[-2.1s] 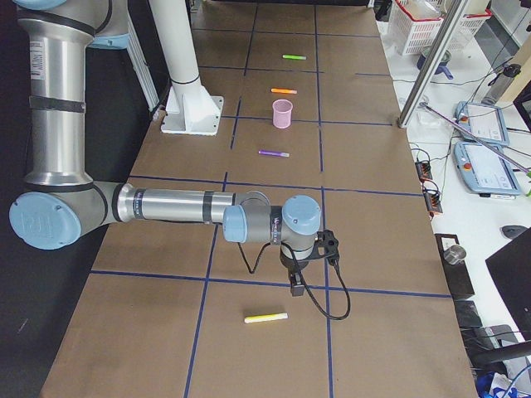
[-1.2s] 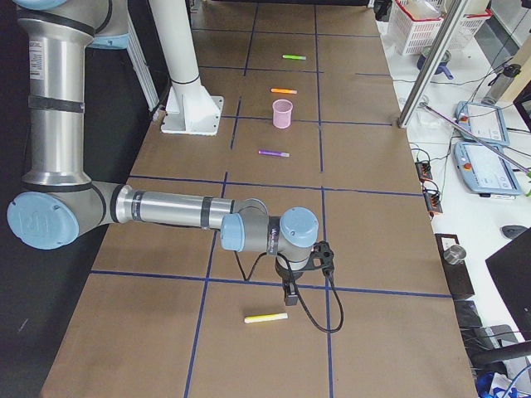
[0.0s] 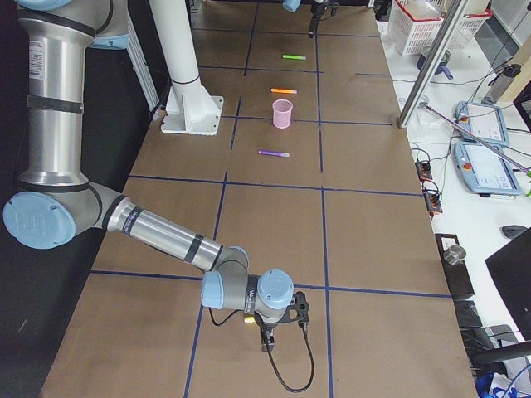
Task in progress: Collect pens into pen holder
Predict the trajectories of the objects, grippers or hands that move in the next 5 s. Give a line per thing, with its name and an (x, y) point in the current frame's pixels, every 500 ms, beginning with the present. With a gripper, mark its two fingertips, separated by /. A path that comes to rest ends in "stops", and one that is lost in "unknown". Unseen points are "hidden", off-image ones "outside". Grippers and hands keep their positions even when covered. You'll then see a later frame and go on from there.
robot's left gripper: (313, 32)/(309, 40) (314, 39)/(310, 46) (311, 45)/(306, 53) (303, 46)/(299, 55) (301, 52)/(297, 61) (301, 54)/(298, 62) (301, 54)/(298, 63) (300, 55)/(297, 63) (299, 59)/(298, 63) stops
robot's right gripper: (263, 311)/(265, 342) (261, 308)/(263, 338) (261, 304)/(264, 333) (263, 302)/(266, 330) stops

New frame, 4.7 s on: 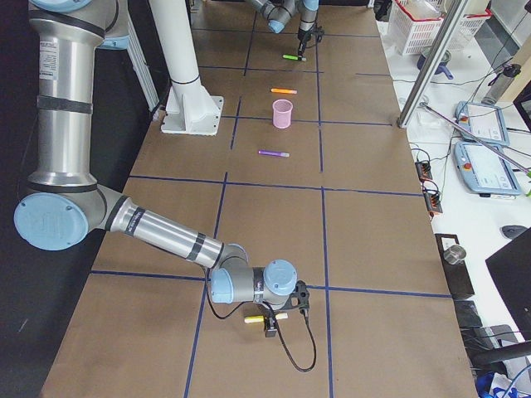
green pen: (295, 58) (299, 58) (307, 59) (314, 59) (309, 70) (301, 83) (297, 91) (294, 97) (290, 104) hidden hidden
robot's left gripper: (299, 60)/(298, 62) (300, 60)/(299, 62) (304, 59)/(303, 61) (319, 61)/(318, 62) (321, 64)/(320, 65) (308, 83)/(306, 83) (297, 92)/(295, 93) (296, 98)/(294, 99) (296, 103)/(294, 104) (297, 100)/(292, 102) (296, 87)/(287, 91)

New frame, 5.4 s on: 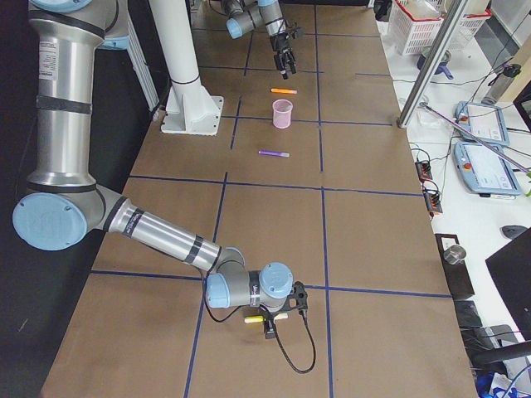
yellow pen: (265, 318) (265, 318) (266, 317) (269, 313) (282, 292) (307, 230) (319, 179) (317, 141) (314, 103) (310, 89) (306, 87)
robot's left gripper: (294, 75)/(286, 81) (294, 69)/(289, 76) (295, 64)/(290, 71) (295, 65)/(290, 73) (292, 72)/(287, 82) (290, 79)/(285, 88) (290, 83)/(285, 93) (286, 88)/(282, 98) (287, 88)/(283, 97) (290, 86)/(286, 95) (290, 85)/(286, 95)
robot's right gripper: (264, 302)/(267, 330) (264, 306)/(266, 328) (265, 313)/(266, 319) (266, 313)/(267, 318) (285, 290)/(286, 295) (313, 228)/(315, 232) (321, 173)/(323, 177) (322, 131)/(323, 135) (318, 95)/(319, 98) (309, 91)/(310, 94) (305, 85)/(306, 88)

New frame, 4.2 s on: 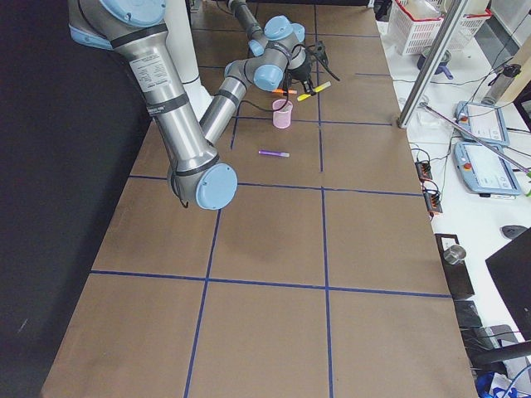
yellow pen: (314, 91) (309, 89) (304, 86) (299, 85) (294, 91) (290, 97) (287, 100) hidden hidden hidden hidden
robot's right gripper: (314, 92)/(315, 95) (307, 90)/(308, 93) (302, 82)/(303, 85) (300, 86)/(301, 89) (295, 93)/(296, 95) (288, 98)/(289, 101) (287, 98)/(288, 103) (287, 88)/(291, 102) (295, 81)/(299, 97) (302, 96)/(306, 112) (303, 102)/(307, 117)

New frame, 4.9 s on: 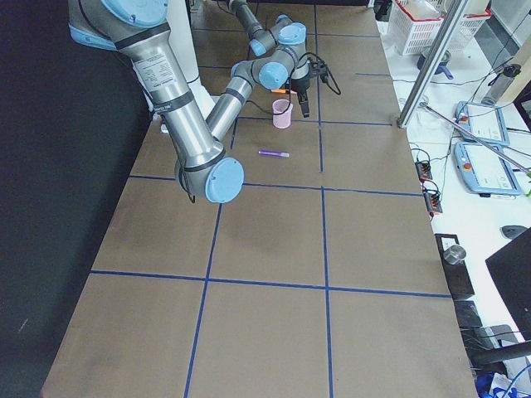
orange pen: (284, 91) hidden hidden hidden hidden hidden (306, 80) hidden hidden hidden hidden
robot's left gripper: (288, 91)/(286, 95) (287, 92)/(287, 94) (293, 87)/(293, 89) (304, 77)/(304, 79) (316, 71)/(315, 72) (316, 74)/(315, 74) (308, 80)/(308, 80) (308, 84)/(307, 84) (305, 90)/(304, 90) (296, 95)/(295, 96) (292, 97)/(291, 98)
robot's right gripper: (303, 101)/(306, 117) (304, 102)/(308, 117) (305, 107)/(308, 122) (299, 126)/(301, 141) (287, 139)/(289, 153) (284, 139)/(285, 153) (283, 143)/(284, 157) stops

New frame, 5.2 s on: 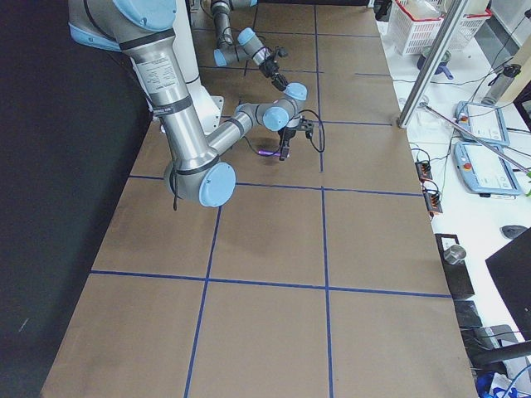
purple pen: (274, 153) (274, 153) (274, 153) (274, 153) (274, 153) (274, 152) (275, 151) (284, 145) (294, 140) (301, 129) (304, 106)
robot's left gripper: (291, 97)/(290, 98) (291, 93)/(286, 96) (294, 88)/(289, 91) (311, 76)/(308, 80) (322, 50)/(322, 54) (327, 36)/(327, 39) (330, 23)/(330, 25) (330, 12)/(329, 16) (319, 2)/(316, 8) outside/(305, 4) outside/(303, 4)
robot's right gripper: (281, 146)/(281, 160) (281, 146)/(281, 160) (280, 146)/(280, 160) (279, 146)/(279, 160) (278, 151)/(278, 160) (278, 153)/(278, 156) (278, 151)/(278, 153) (288, 144)/(288, 146) (298, 140)/(298, 142) (306, 129)/(306, 132) (308, 104)/(309, 107)

